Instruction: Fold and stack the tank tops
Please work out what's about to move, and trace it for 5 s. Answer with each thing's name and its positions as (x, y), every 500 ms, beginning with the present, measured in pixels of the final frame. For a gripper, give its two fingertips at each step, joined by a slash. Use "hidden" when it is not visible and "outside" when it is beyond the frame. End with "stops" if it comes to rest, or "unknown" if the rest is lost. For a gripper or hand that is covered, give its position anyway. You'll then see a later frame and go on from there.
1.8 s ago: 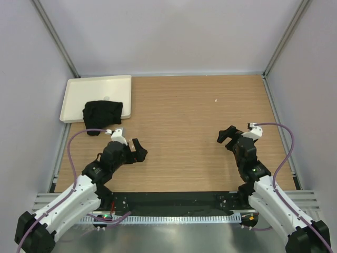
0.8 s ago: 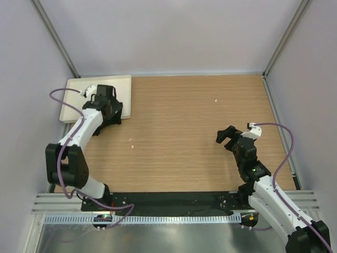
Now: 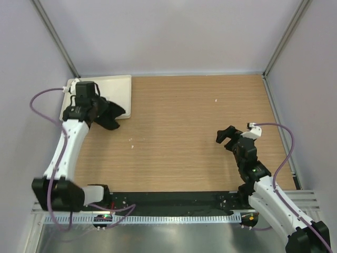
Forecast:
black tank top: (107, 113) (151, 122) (169, 127) (161, 132) (142, 117) (175, 112) (176, 122) (156, 138) stops
robot's left gripper: (106, 105)/(106, 105) (150, 100)/(152, 99) (147, 93)/(147, 93) (149, 84)/(149, 84) (130, 44)/(130, 44) (207, 42)/(207, 42) (117, 92)/(117, 92) (98, 142)/(109, 133) (125, 140)/(136, 137) (142, 134)/(152, 131) (146, 133)/(148, 132)
robot's right gripper: (219, 131)/(234, 138) (218, 131)/(233, 138) (217, 132)/(233, 138) (214, 133)/(229, 137) (214, 133)/(229, 137) (214, 132)/(229, 137) (215, 132)/(229, 136) (213, 134)/(227, 138) stops

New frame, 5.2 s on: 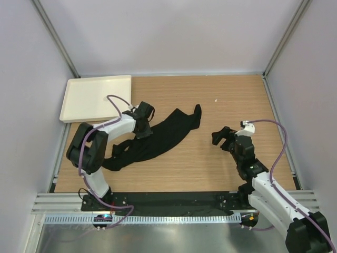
black tank top: (154, 139) (150, 141) (147, 141) (148, 144) (149, 144) (155, 149) (160, 152) stops
robot's left gripper: (147, 137)/(147, 137) (141, 130)/(142, 130) (127, 128)/(127, 127) (136, 151)/(136, 151) (140, 158)/(140, 158) (142, 158)/(142, 158) (144, 163)/(146, 162) (133, 157)/(143, 153) (130, 153)/(142, 148) (129, 151)/(142, 147) (139, 151)/(148, 149)
robot's right gripper: (213, 133)/(227, 137) (213, 134)/(227, 138) (207, 136)/(218, 138) (186, 120)/(196, 121) (183, 123)/(188, 123) (202, 140)/(202, 140) (202, 135)/(210, 137) (195, 125)/(205, 125) (198, 133)/(206, 133) (205, 131)/(206, 131) (215, 131)/(215, 131)

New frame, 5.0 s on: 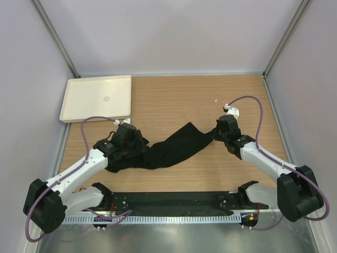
black tank top: (161, 151) (161, 151) (161, 151) (161, 151) (161, 151) (161, 128) (161, 124) (172, 146) (179, 141) (180, 135) (180, 135)
robot's left gripper: (139, 151)/(148, 149) (144, 151)/(151, 149) (142, 155)/(149, 152) (138, 157)/(145, 154) (143, 159)/(148, 156) (139, 111)/(139, 111) (104, 111)/(104, 111) (128, 104)/(128, 104) (147, 84)/(155, 79) (143, 109)/(153, 106) (149, 127)/(157, 125)
robot's right gripper: (215, 131)/(215, 131) (215, 130)/(215, 130) (215, 131)/(215, 131) (215, 131)/(215, 131) (215, 131)/(215, 131) (220, 109)/(220, 109) (241, 102)/(241, 102) (238, 112)/(238, 112) (216, 90)/(230, 97) (225, 116)/(237, 122) (230, 149)/(237, 154)

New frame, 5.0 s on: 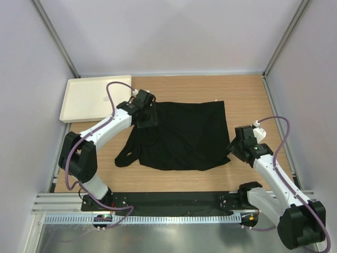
black tank top: (180, 135) (180, 135) (180, 135) (185, 137) (189, 138) stops
robot's left gripper: (149, 126)/(157, 125) (152, 131)/(160, 131) (156, 139)/(156, 139) (143, 120)/(143, 120) (136, 108)/(136, 108) (129, 108)/(129, 108) (129, 105)/(140, 99) (134, 120)/(153, 117) (151, 108)/(165, 106) (154, 103)/(168, 99) (155, 107)/(167, 102)
robot's right gripper: (230, 148)/(238, 154) (226, 148)/(233, 153) (228, 149)/(228, 149) (241, 152)/(241, 152) (245, 154)/(245, 154) (246, 154)/(247, 154) (246, 147)/(253, 156) (243, 138)/(253, 148) (239, 105)/(246, 111) (237, 105)/(241, 109) (238, 104)/(239, 105)

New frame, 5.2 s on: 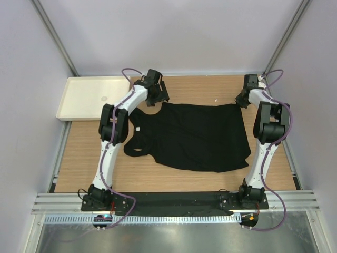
black tank top: (191, 137) (191, 137) (191, 137) (188, 124) stops
robot's left gripper: (156, 105)/(168, 101) (161, 104)/(168, 101) (164, 101)/(164, 101) (152, 87)/(155, 85) (144, 95)/(160, 88) (137, 137)/(153, 131) (134, 146)/(149, 140) (133, 145)/(148, 139) (144, 155)/(158, 152) (160, 154)/(166, 153) (162, 150)/(171, 149)
robot's right gripper: (238, 104)/(239, 105) (238, 105)/(238, 105) (239, 105)/(239, 105) (233, 82)/(237, 87) (238, 99)/(244, 107) (244, 143)/(247, 146) (241, 140)/(246, 146) (243, 140)/(244, 142) (248, 142)/(248, 142) stops

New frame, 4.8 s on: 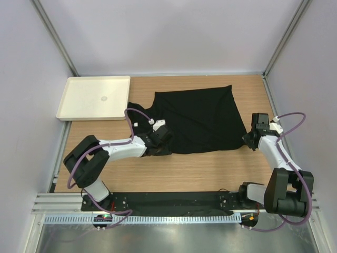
robot's left gripper: (163, 152)/(170, 151) (160, 150)/(169, 148) (164, 149)/(164, 149) (163, 152)/(163, 152) (162, 152)/(162, 152) (159, 148)/(159, 148) (160, 135)/(160, 135) (159, 130)/(162, 130) (156, 132)/(164, 129) (156, 136)/(166, 134) (157, 137)/(167, 135)
robot's right gripper: (247, 143)/(248, 143) (247, 143)/(247, 143) (246, 144)/(246, 144) (247, 145)/(247, 145) (249, 141)/(249, 141) (247, 140)/(247, 140) (244, 122)/(244, 122) (240, 115)/(243, 119) (243, 119)/(247, 124) (241, 122)/(244, 126) (245, 123)/(245, 124)

